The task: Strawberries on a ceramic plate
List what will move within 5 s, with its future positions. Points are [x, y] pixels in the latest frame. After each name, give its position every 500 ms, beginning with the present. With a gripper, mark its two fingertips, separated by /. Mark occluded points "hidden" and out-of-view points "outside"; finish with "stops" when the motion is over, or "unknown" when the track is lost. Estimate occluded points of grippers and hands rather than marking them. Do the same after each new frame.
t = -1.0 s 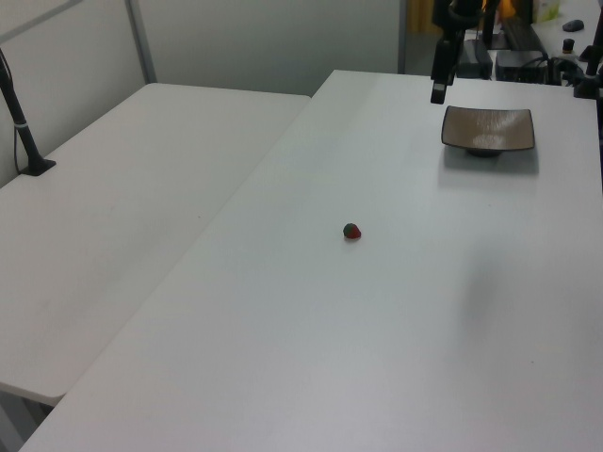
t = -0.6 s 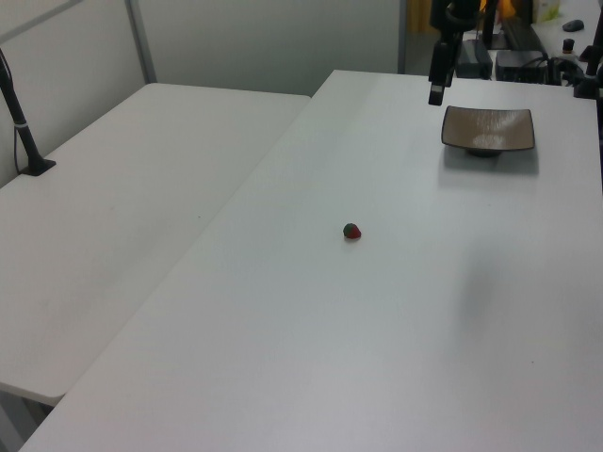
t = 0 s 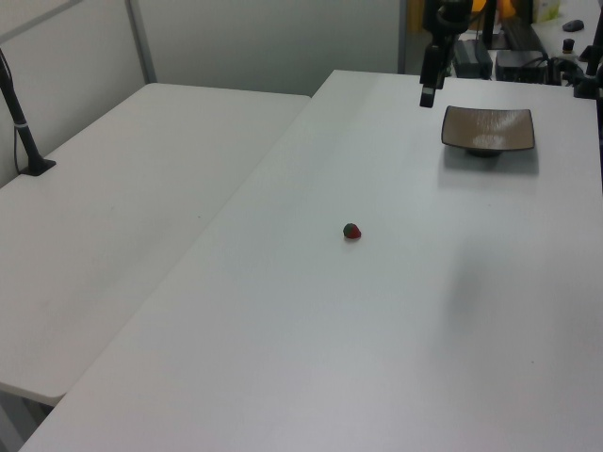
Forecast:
red strawberry: [351, 232] [351, 232] [351, 232] [351, 232] [351, 232] [351, 232] [351, 232] [351, 232] [347, 219] [374, 157] [434, 96]
gripper: [436, 90]/[426, 107] [404, 106]/[393, 123] [376, 144]/[365, 162] [358, 173]/[346, 192] [353, 195]/[344, 218] [357, 210]/[350, 235] [355, 215]/[348, 239] [351, 227]/[348, 236] [346, 218]/[343, 226] [370, 160]/[366, 166] [438, 89]/[435, 94]

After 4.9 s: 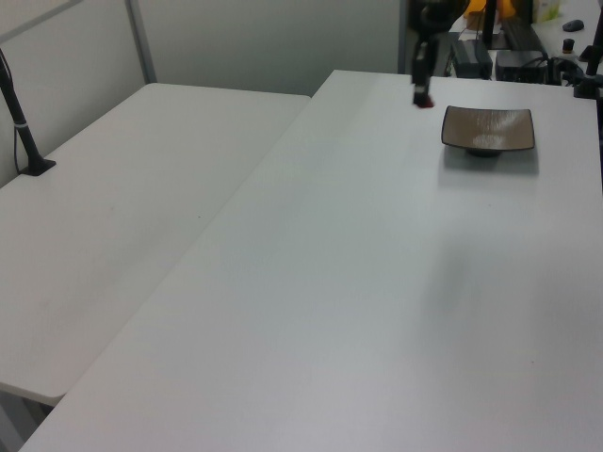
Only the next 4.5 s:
red strawberry: [424, 101] [476, 76] [490, 74] [476, 101] [476, 122] [480, 129] [482, 133] stops
gripper: [423, 98]/[421, 103] [471, 76]/[471, 80] [489, 71]/[489, 75] [473, 99]/[473, 103] [473, 122]/[473, 128] [481, 127]/[480, 132] [482, 125]/[480, 137] [473, 73]/[466, 92] [488, 28]/[481, 42] [466, 60]/[460, 76]

